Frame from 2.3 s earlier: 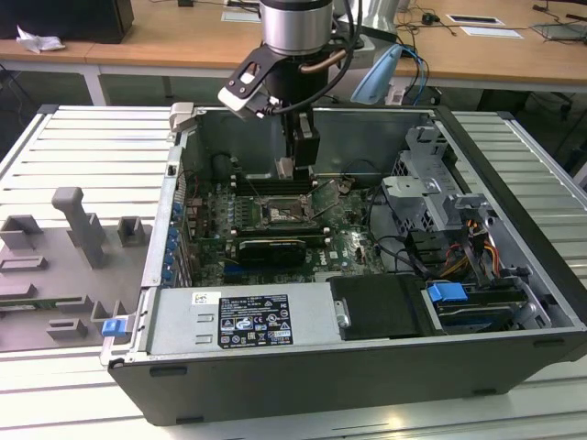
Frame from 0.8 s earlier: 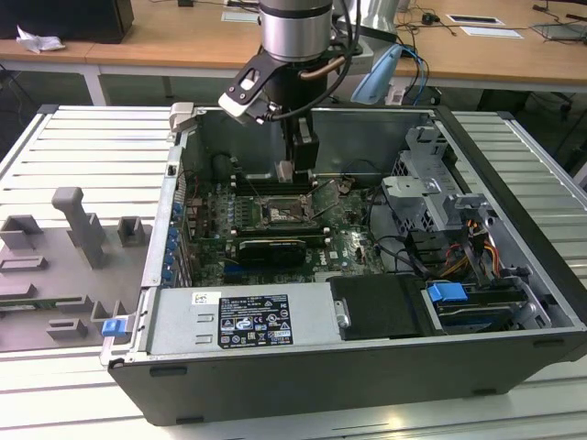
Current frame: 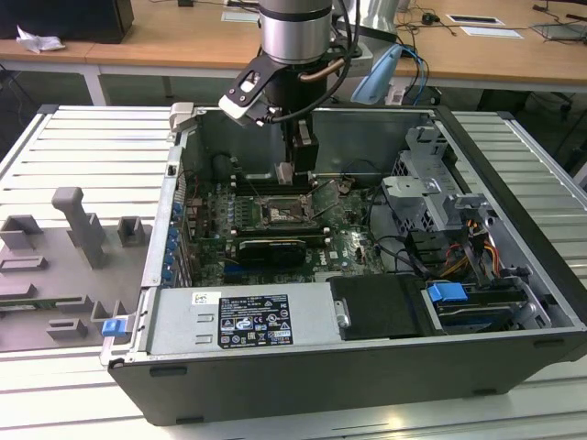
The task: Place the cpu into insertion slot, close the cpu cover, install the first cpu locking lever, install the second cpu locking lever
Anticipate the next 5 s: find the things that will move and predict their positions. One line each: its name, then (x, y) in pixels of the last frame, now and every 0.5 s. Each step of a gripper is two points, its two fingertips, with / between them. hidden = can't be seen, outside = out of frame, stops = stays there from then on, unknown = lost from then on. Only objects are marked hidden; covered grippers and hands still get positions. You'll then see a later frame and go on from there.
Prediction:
silver CPU chip: (287, 174) (287, 176) (287, 177) (287, 178) (287, 181) (286, 184) (286, 185) stops
gripper: (299, 189)/(293, 169) (299, 190)/(293, 171) (299, 192)/(293, 173) (299, 194)/(293, 174) (298, 198)/(292, 178) (298, 199)/(292, 180) (298, 200)/(292, 181) stops

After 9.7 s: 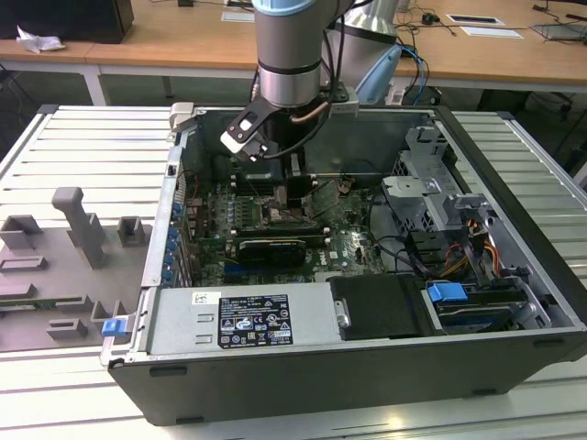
silver CPU chip: (284, 196) (284, 198) (284, 199) (284, 203) (284, 206) stops
gripper: (293, 211)/(290, 192) (293, 212)/(290, 194) (293, 214)/(291, 195) (292, 219)/(288, 200) (289, 221)/(286, 203) (288, 223)/(285, 204) (287, 223)/(285, 204) (287, 223)/(285, 205) (287, 224)/(284, 204) (288, 224)/(285, 202) (288, 221)/(285, 199)

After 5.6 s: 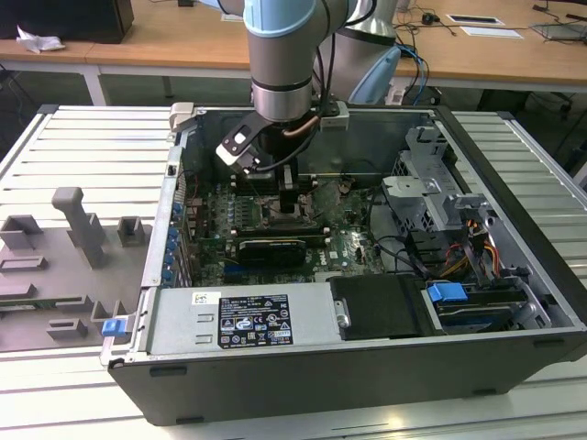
gripper: (287, 216)/(286, 204) (287, 209)/(287, 209) (287, 209)/(287, 209) (287, 208)/(287, 208) (287, 208)/(287, 208) (290, 208)/(290, 208) (292, 208)/(292, 208) (292, 207)/(292, 207) (292, 204)/(292, 204) (294, 203)/(294, 203) (294, 199)/(294, 199)

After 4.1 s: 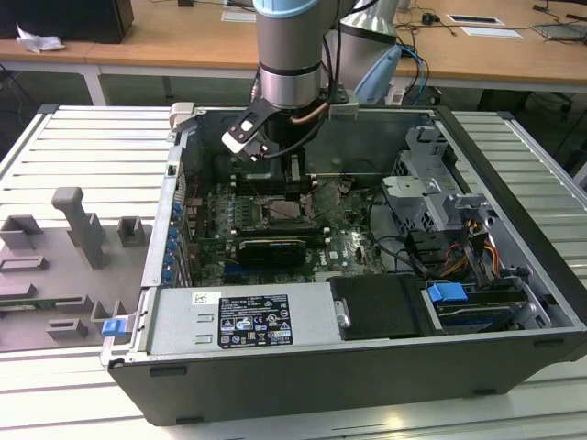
gripper: (292, 203)/(292, 203) (294, 202)/(294, 202) (295, 199)/(295, 199) (300, 198)/(300, 198) (301, 192)/(301, 192) (302, 187)/(302, 187) (314, 187)/(314, 186) (316, 185)/(316, 185) (320, 185)/(320, 185) (326, 185)/(326, 185) (335, 187)/(335, 187)

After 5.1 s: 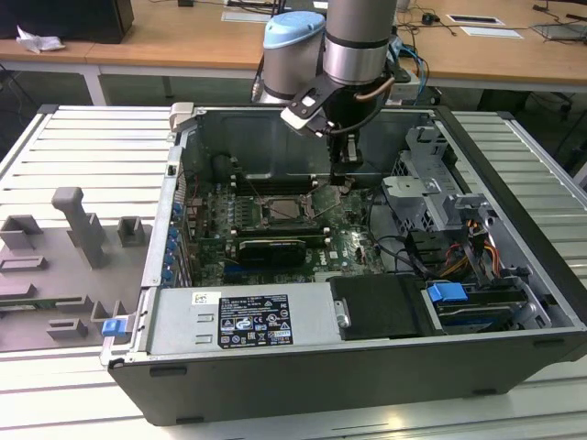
metal CPU socket cover: (324, 198) (324, 198) (324, 198) (324, 198) (324, 198) (324, 198) (324, 198) (322, 197) (319, 197) (316, 195) (311, 195)
gripper: (336, 188)/(336, 188) (341, 189)/(341, 188) (346, 188)/(346, 188) (351, 189)/(351, 189) (352, 192)/(352, 191) (351, 196)/(351, 195) (347, 197)/(347, 196) (344, 196)/(344, 196) (341, 196)/(340, 196) (335, 196)/(335, 196) (328, 197)/(328, 196)

